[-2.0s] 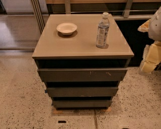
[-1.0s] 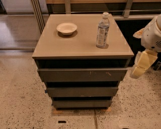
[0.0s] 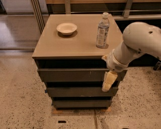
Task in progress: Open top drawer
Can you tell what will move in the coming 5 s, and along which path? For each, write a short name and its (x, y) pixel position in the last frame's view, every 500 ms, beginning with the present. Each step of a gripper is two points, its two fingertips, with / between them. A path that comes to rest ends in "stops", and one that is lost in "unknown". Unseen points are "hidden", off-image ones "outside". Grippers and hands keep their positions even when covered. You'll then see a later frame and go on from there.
grey drawer: (83, 71) (83, 71) (83, 71) (83, 71) (83, 71) (83, 71) (83, 71) (83, 71) (83, 72) (83, 73) (83, 75)
robot gripper with yellow fingers: (102, 58)/(104, 90) (99, 62)/(101, 92) (98, 64)/(100, 93) (98, 65)/(100, 94) (98, 66)/(99, 94) (96, 64)/(98, 92) (95, 64)/(97, 90) (95, 65)/(97, 91) (96, 67)/(99, 95) (97, 70)/(101, 99) (97, 73)/(103, 104)

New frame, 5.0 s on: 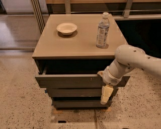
grey drawer: (83, 75) (83, 75) (83, 75) (83, 75) (83, 75) (83, 75) (83, 75) (83, 75) (83, 76) (83, 77) (83, 78)
robot gripper with yellow fingers: (97, 73)/(103, 104) (97, 79)/(106, 109) (98, 79)/(107, 110) (99, 76)/(106, 107) (99, 70)/(105, 101) (98, 69)/(104, 98) (97, 70)/(103, 97) (96, 71)/(103, 99) (95, 74)/(103, 103) (94, 77)/(103, 107) (94, 80)/(105, 109)

